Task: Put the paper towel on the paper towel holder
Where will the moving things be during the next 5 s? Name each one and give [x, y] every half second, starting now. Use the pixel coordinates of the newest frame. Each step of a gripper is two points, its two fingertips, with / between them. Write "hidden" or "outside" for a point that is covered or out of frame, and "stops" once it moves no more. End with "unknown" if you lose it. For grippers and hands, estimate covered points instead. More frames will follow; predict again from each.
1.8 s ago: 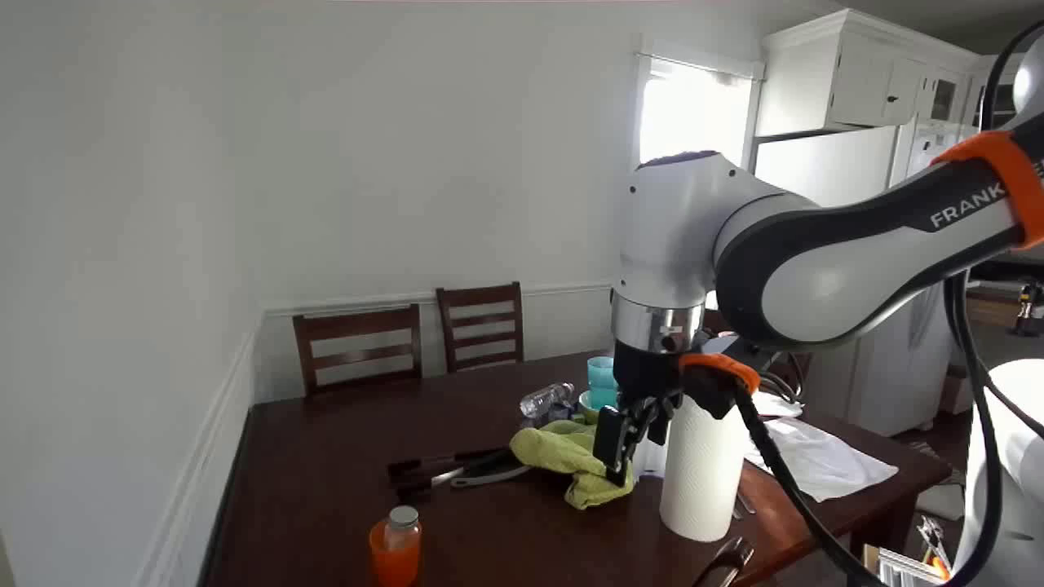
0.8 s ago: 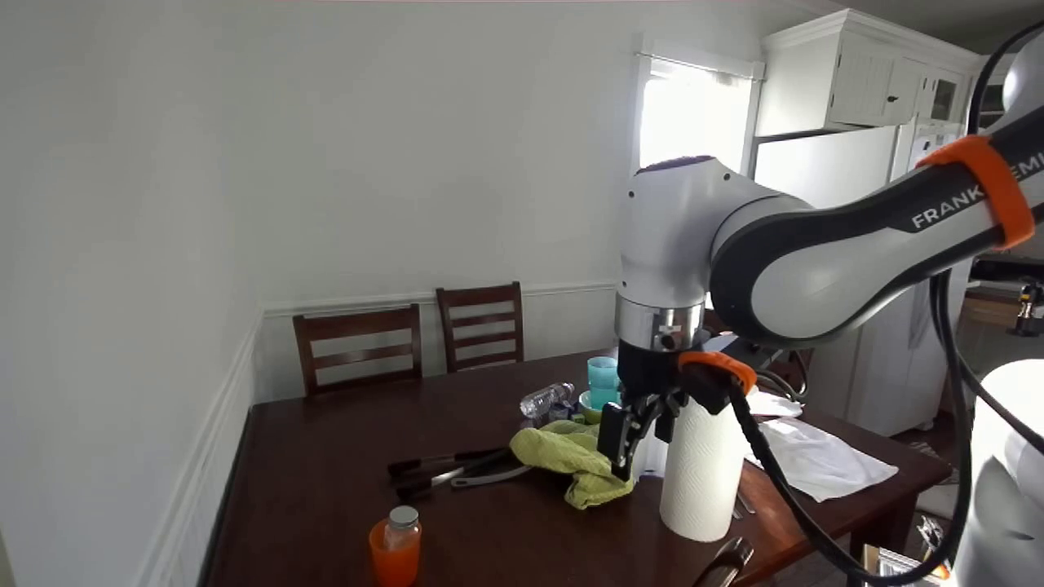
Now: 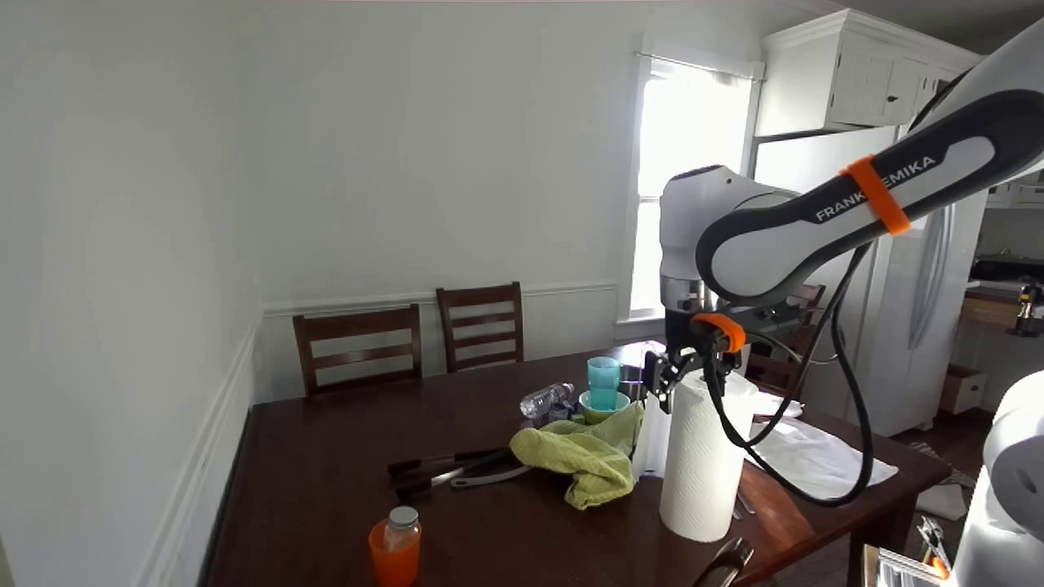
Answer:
gripper: [714, 392]/[666, 407] [725, 384]/[675, 396] [729, 374]/[678, 383] [747, 337]/[694, 340] [764, 336]/[711, 336] [770, 347]/[717, 347] [781, 370]/[729, 369] [783, 377]/[731, 377] [783, 377]/[730, 377] [782, 378]/[729, 378] [771, 379]/[720, 377]

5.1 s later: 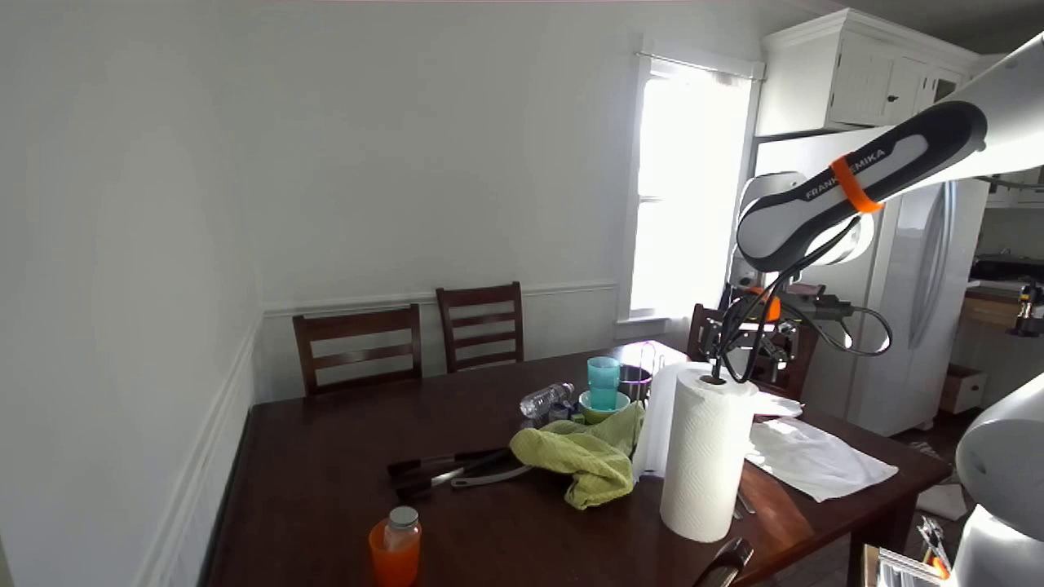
white paper towel roll: [705, 452] [703, 452] [702, 452] [699, 447] [697, 423] [700, 388] [700, 356] [697, 326] [691, 304] [678, 301] [665, 297]
gripper: [769, 379]/[717, 376] [762, 382]/[712, 379] [752, 397]/[712, 393] [736, 400]/[722, 399] [732, 377]/[722, 376] [735, 334]/[726, 333] [735, 326]/[726, 325] [738, 285]/[728, 284] [729, 251]/[720, 250] [711, 241]/[702, 240] [694, 245]/[686, 244]

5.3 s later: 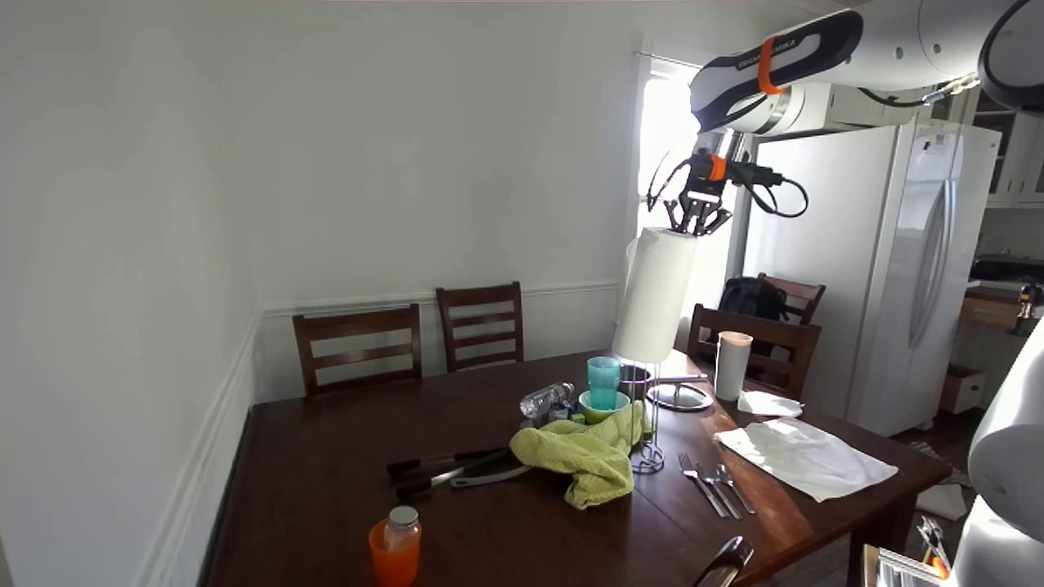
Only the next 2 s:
white paper towel roll: [656, 295] [657, 306] [659, 327] [656, 398] [656, 396]
gripper: [690, 252]/[682, 251] [693, 260]/[685, 258] [695, 270]/[678, 268] [706, 267]/[668, 262] [710, 247]/[669, 241]

